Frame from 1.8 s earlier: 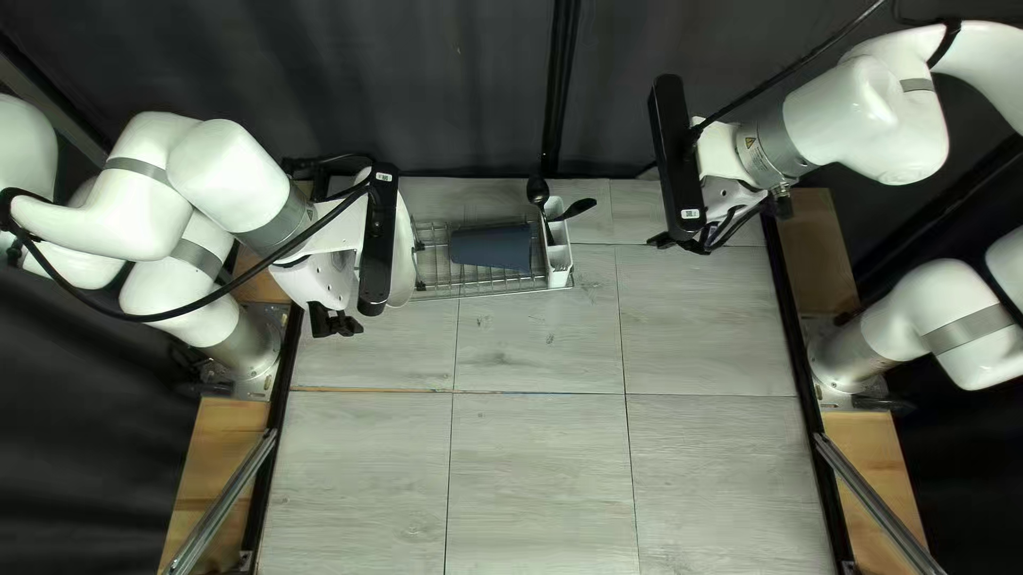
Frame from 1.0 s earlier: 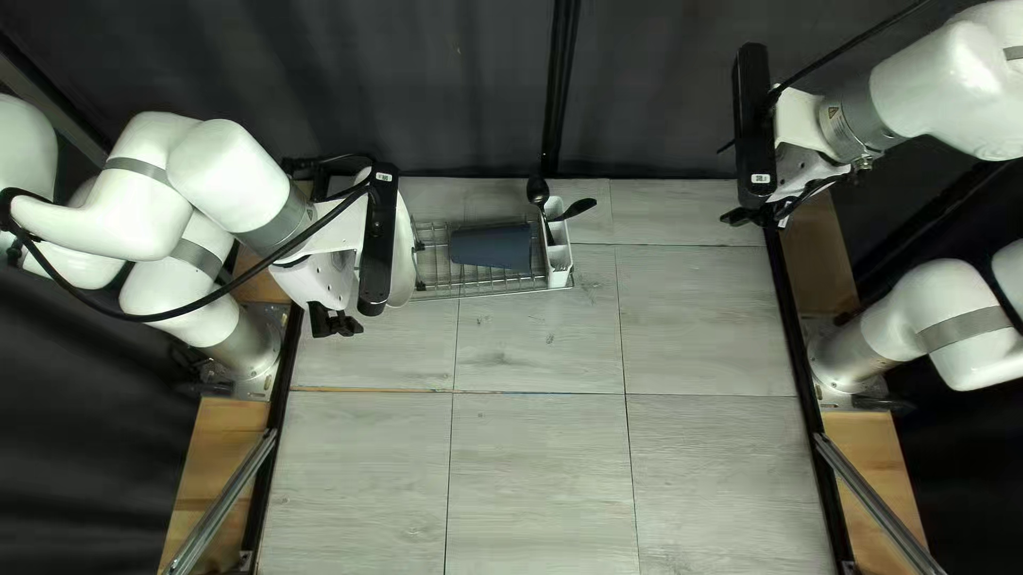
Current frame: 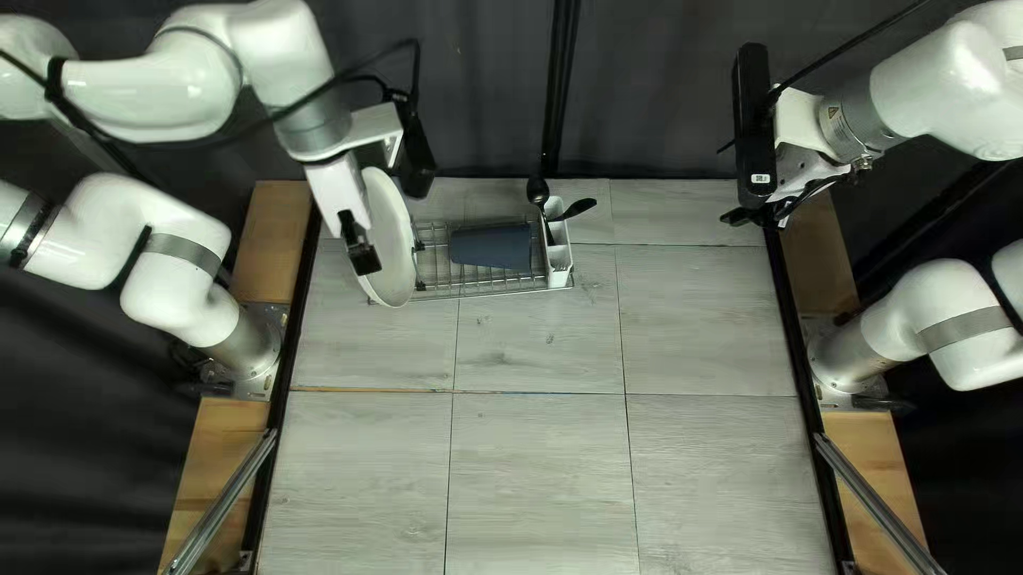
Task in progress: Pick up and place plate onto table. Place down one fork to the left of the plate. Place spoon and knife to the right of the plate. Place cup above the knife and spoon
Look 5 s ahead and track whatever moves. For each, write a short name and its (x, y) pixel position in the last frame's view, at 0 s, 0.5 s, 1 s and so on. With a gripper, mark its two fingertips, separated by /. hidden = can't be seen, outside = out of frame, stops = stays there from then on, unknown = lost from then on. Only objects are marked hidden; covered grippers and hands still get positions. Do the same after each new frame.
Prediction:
left gripper: (363, 275)/(379, 268) (373, 263)/(390, 255) (383, 237)/(400, 225) (389, 218)/(418, 197) (372, 215)/(411, 195) (361, 215)/(403, 197) (356, 214)/(399, 196) (378, 227)/(420, 208) (405, 244)/(445, 225) (416, 251)/(454, 231) (411, 245)/(445, 225)

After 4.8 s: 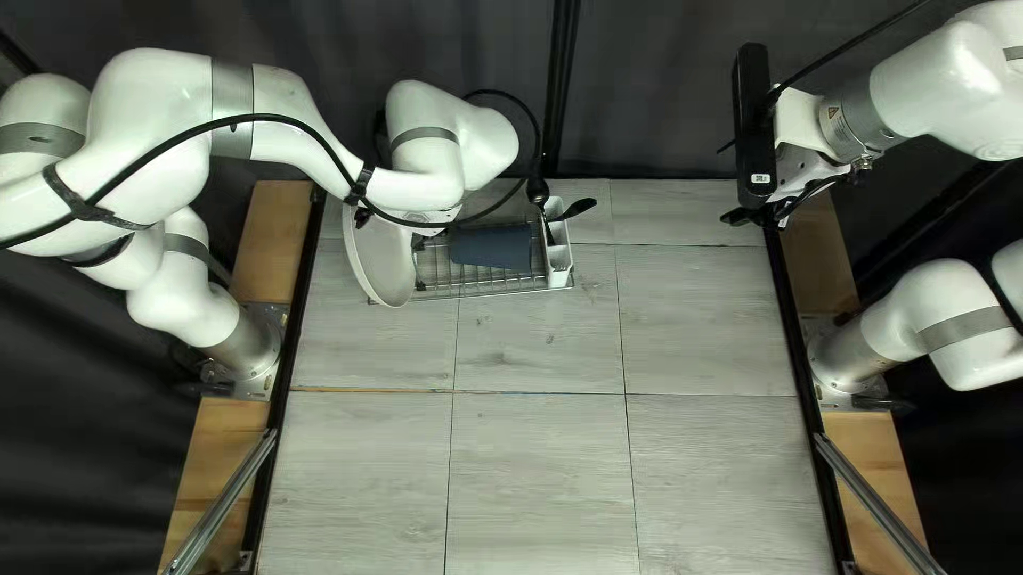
cream plate: (379, 236) (379, 236) (379, 236) (371, 233) (358, 227) (355, 242) (373, 297) (426, 360) (480, 410) (524, 453) (532, 458)
left gripper: (416, 249)/(452, 228) (406, 240)/(438, 220) (386, 234)/(404, 220) (363, 216)/(371, 206) (340, 190)/(343, 182) (308, 204)/(303, 198) (312, 260)/(303, 256) (368, 323)/(358, 322) (430, 375)/(420, 375) (478, 425)/(470, 425) (492, 436)/(484, 437)

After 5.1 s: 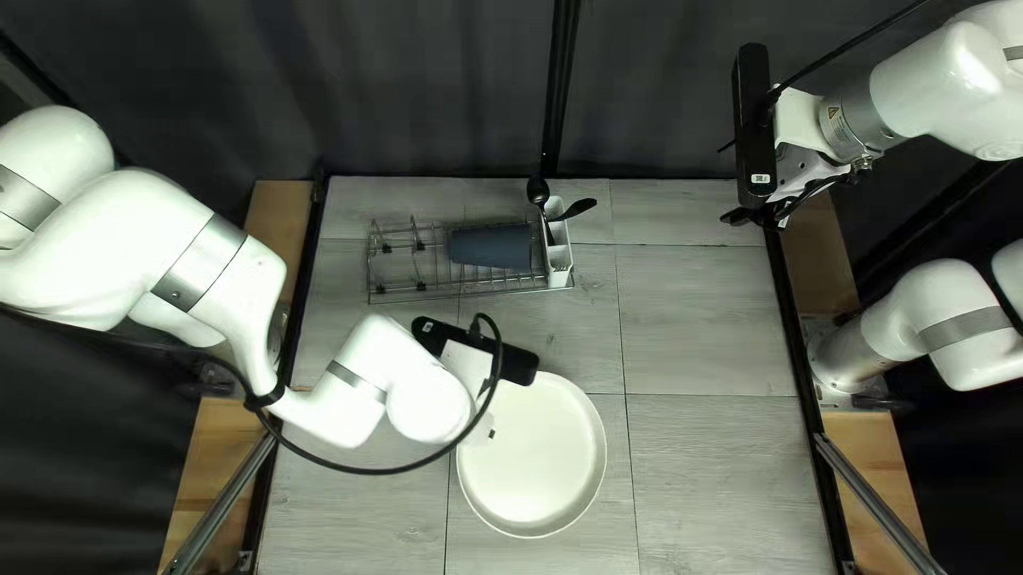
left gripper: (492, 434)/(484, 436) (492, 427)/(484, 430) (492, 420)/(483, 425) (475, 385)/(461, 392) (458, 349)/(438, 360) (390, 312)/(374, 316) (298, 270)/(306, 263) (283, 264)/(296, 254) stops
right gripper: (732, 225)/(721, 217) (732, 225)/(721, 217) (732, 225)/(721, 217) (732, 225)/(721, 217) (732, 225)/(721, 217) (732, 225)/(721, 217) (732, 225)/(721, 217) (731, 225)/(720, 217) (697, 223)/(686, 214) (637, 227)/(629, 214) (593, 241)/(587, 225)

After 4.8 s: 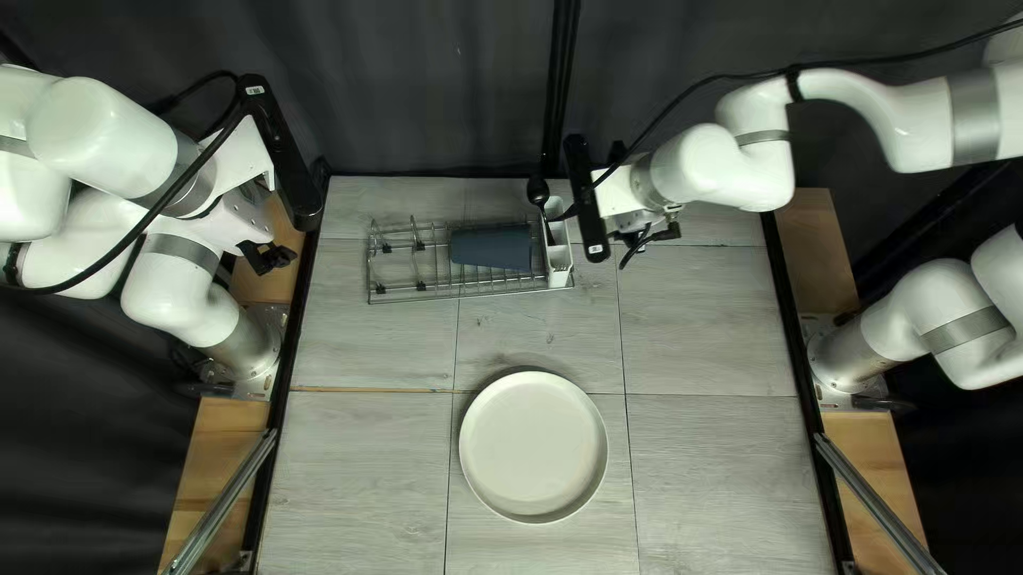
right gripper: (598, 243)/(591, 225) (583, 237)/(578, 225) (590, 230)/(587, 223) (614, 209)/(611, 198) (601, 246)/(594, 227) (586, 245)/(580, 229) (587, 228)/(583, 222) (630, 192)/(627, 180) (598, 239)/(594, 218) (582, 252)/(577, 232) (579, 238)/(575, 232)

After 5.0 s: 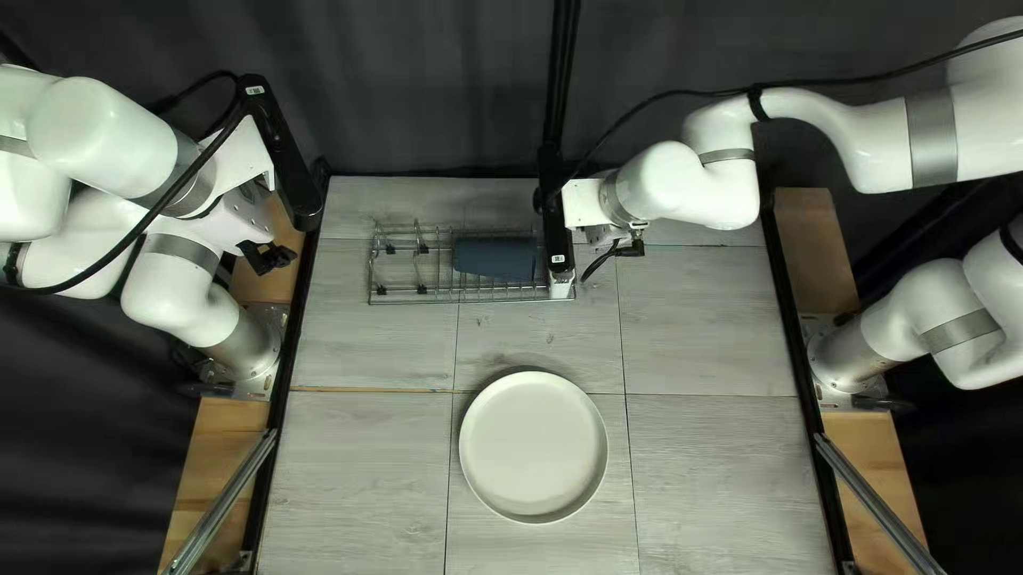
black knife: hidden (580, 224) (626, 246) (671, 268) (704, 298) (698, 354) (692, 410) (674, 422) (655, 433) (647, 438) (642, 441)
right gripper: (579, 238)/(575, 232) (597, 218)/(593, 211) (643, 232)/(639, 227) (690, 246)/(685, 242) (723, 270)/(717, 267) (714, 323)/(706, 319) (705, 375)/(695, 372) (684, 385)/(674, 382) (662, 395)/(652, 392) stops

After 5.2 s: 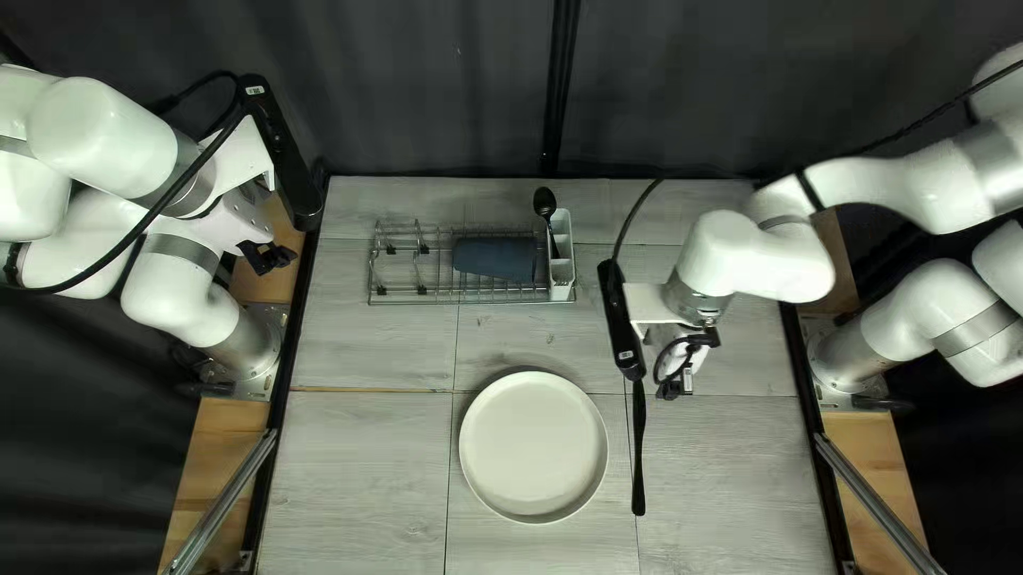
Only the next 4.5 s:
black spoon: (548, 222) (548, 222) (548, 222) (548, 222) (548, 222) (548, 222) (548, 222) (549, 222) (559, 213) (583, 185)
right gripper: (670, 399)/(657, 393) (681, 391)/(668, 384) (666, 341)/(653, 334) (645, 309)/(632, 304) (611, 271)/(598, 267) (585, 233)/(572, 229) (566, 210)/(553, 207) (551, 213)/(539, 210) (557, 200)/(549, 197) (582, 163)/(574, 160)

